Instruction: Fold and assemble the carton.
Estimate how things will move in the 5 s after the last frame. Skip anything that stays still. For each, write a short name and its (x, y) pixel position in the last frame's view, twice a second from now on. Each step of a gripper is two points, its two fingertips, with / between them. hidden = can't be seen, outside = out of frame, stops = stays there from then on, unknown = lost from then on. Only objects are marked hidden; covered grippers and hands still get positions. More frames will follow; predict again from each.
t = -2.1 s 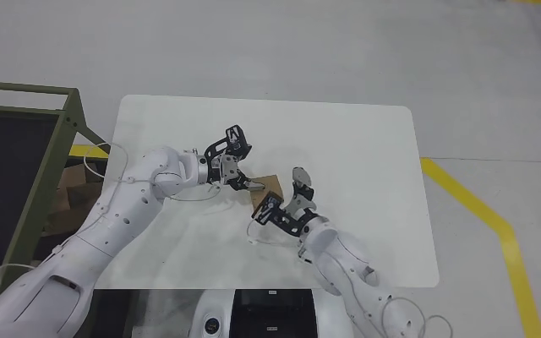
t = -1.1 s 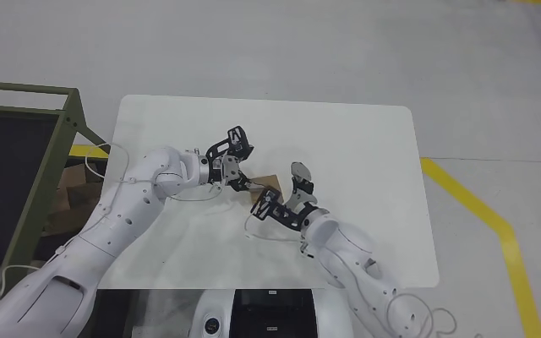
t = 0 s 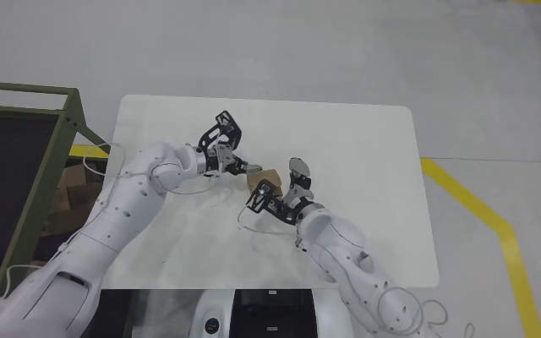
robot's right gripper: (267, 204)/(295, 161) (265, 206)/(291, 161) (267, 204)/(294, 159) (268, 204)/(295, 159) (267, 202)/(294, 157) (266, 205)/(294, 158) (269, 206)/(294, 160) (266, 208)/(287, 162) (264, 208)/(284, 161) (263, 203)/(281, 161) (265, 211)/(281, 166)

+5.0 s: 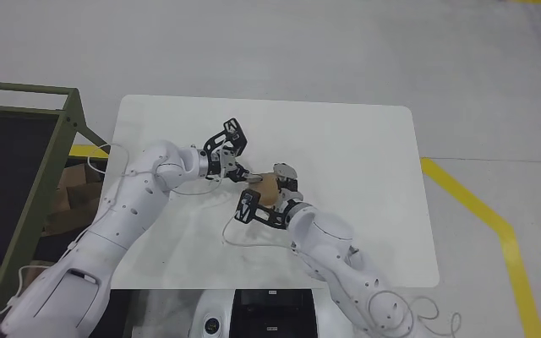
robot's left gripper: (244, 146)/(261, 182) (245, 145)/(261, 182) (245, 146)/(261, 182) (244, 145)/(260, 181) (240, 141)/(258, 175) (234, 137)/(255, 168) (234, 139)/(254, 172) (239, 147)/(257, 181) stops
robot's right gripper: (265, 211)/(281, 166) (264, 208)/(279, 164) (263, 201)/(276, 163) (264, 188)/(270, 173) (266, 184)/(268, 179) (266, 183)/(267, 182) (266, 186)/(266, 186) (269, 191)/(269, 190) (267, 193)/(267, 188) (266, 217)/(270, 174) (263, 205)/(274, 168)

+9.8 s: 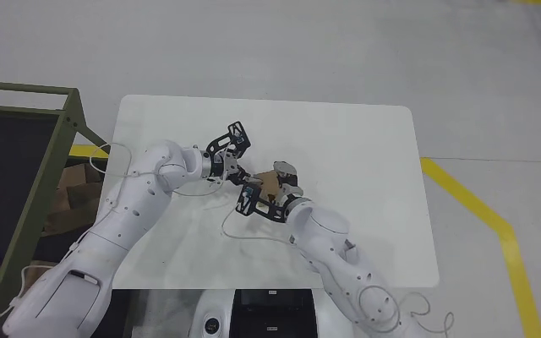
robot's left gripper: (245, 148)/(261, 186) (245, 148)/(261, 186) (245, 148)/(261, 186) (245, 148)/(260, 186) (245, 149)/(261, 187) (246, 150)/(261, 188) (246, 150)/(261, 188) (245, 150)/(261, 188) (246, 150)/(261, 188) (238, 136)/(257, 172) (232, 134)/(253, 169)
robot's right gripper: (266, 204)/(282, 163) (264, 206)/(279, 165) (265, 201)/(280, 162) (265, 200)/(280, 161) (266, 200)/(282, 161) (267, 200)/(284, 161) (268, 198)/(287, 158) (268, 194)/(289, 155) (268, 197)/(293, 154) (263, 199)/(302, 161) (263, 199)/(303, 161)

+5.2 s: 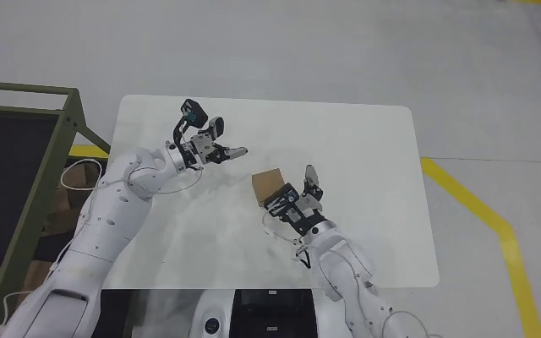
brown cardboard carton: (269, 188) (269, 188) (270, 188) (270, 188) (270, 188) (270, 187) (270, 183) (270, 177) (272, 177) (271, 176) (269, 174)
robot's right gripper: (264, 201)/(308, 168) (259, 213)/(304, 186) (252, 216)/(298, 193) (249, 212)/(297, 195) (249, 206)/(296, 191) (250, 196)/(296, 187) (247, 191)/(292, 182) (251, 189)/(295, 180) (254, 189)/(297, 171) (251, 193)/(289, 167) (253, 193)/(287, 164)

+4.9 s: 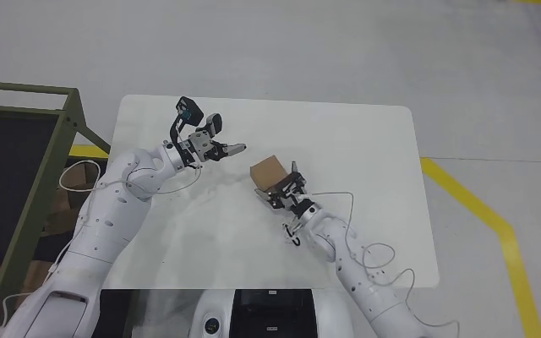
brown cardboard carton: (269, 175) (268, 172) (268, 170) (272, 170) (283, 175) (291, 184) (292, 185) (298, 167) (326, 79) (332, 47) (391, 101)
robot's right gripper: (253, 192)/(288, 164) (253, 190)/(286, 164) (255, 183)/(280, 164) (256, 184)/(282, 163) (268, 195)/(299, 166) (274, 208)/(313, 168) (272, 209)/(314, 167) (273, 202)/(317, 160) (287, 105)/(369, 47) (280, 99)/(382, 17) (348, 170)/(418, 68)

